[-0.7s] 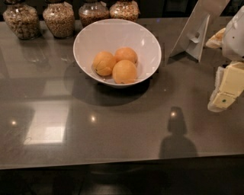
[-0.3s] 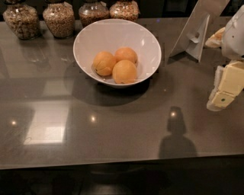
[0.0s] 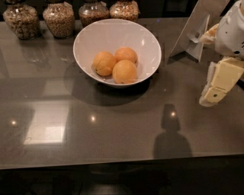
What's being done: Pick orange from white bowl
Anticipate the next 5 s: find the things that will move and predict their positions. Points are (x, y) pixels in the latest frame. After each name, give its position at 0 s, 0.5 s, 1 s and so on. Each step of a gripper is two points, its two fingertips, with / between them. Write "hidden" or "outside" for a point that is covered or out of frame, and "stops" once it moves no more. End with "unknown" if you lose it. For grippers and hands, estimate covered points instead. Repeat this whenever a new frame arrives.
robot gripper: (205, 103)/(201, 40) (184, 91)/(190, 34) (172, 84)/(184, 31) (162, 78)/(179, 30) (145, 71)/(169, 29) (129, 67)/(157, 32) (120, 68)/(148, 38) (118, 71)/(143, 50) (117, 76)/(140, 58) (117, 79)/(139, 64) (117, 81)/(139, 68)

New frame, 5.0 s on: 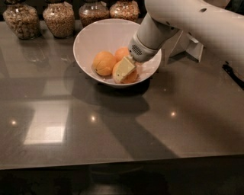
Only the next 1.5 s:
orange: (125, 72) (126, 70) (128, 69) (128, 67)

